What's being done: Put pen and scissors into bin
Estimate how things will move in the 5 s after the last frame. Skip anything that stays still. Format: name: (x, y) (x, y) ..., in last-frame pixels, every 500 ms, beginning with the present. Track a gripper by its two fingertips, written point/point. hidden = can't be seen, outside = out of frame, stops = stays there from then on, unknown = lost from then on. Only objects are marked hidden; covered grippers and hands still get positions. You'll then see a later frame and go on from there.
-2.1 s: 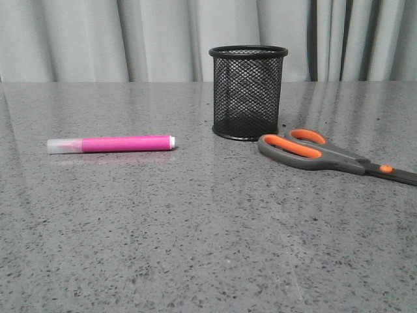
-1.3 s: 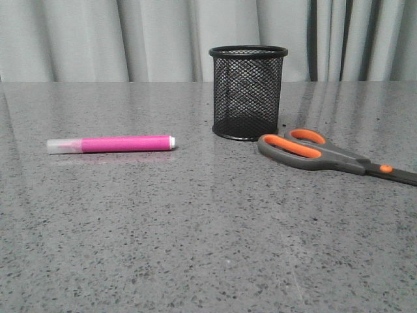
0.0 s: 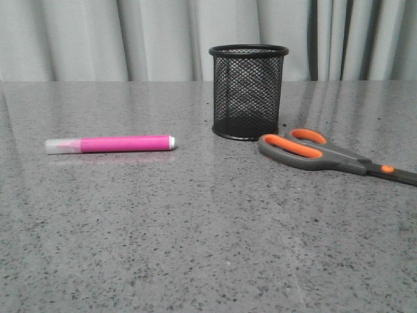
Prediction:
pink pen: (111, 144) (111, 144) (111, 144) (111, 144) (111, 145) (111, 146) (119, 95) (194, 18) (255, 11) (259, 53) (253, 76)
robot's left gripper: outside outside outside (1, 61)/(11, 69) (108, 107)/(104, 123) (126, 144)/(122, 160) (123, 145)/(122, 149) outside (283, 7)/(289, 7) (275, 8)/(295, 6) outside

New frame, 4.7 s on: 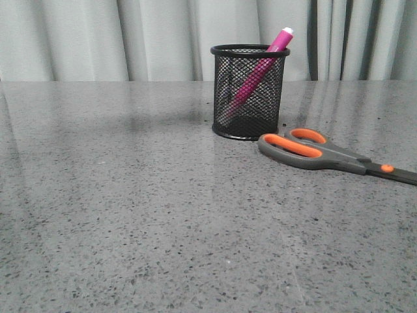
grey and orange scissors: (338, 157) (338, 157) (338, 157) (338, 157) (336, 155) (346, 108) (331, 20) (270, 0) (236, 10) (235, 27) (235, 39)
robot's right gripper: outside outside (357, 125)/(380, 110) (332, 165)/(350, 148) (335, 168)/(346, 156) (353, 140)/(360, 133) outside outside outside (220, 19)/(236, 17) (218, 34)/(233, 32)

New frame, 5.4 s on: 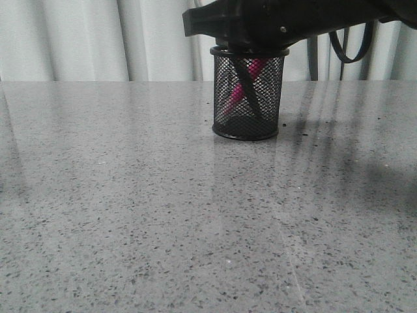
robot's right gripper: (218, 33)/(234, 31) (211, 31)/(237, 28) outside outside stops

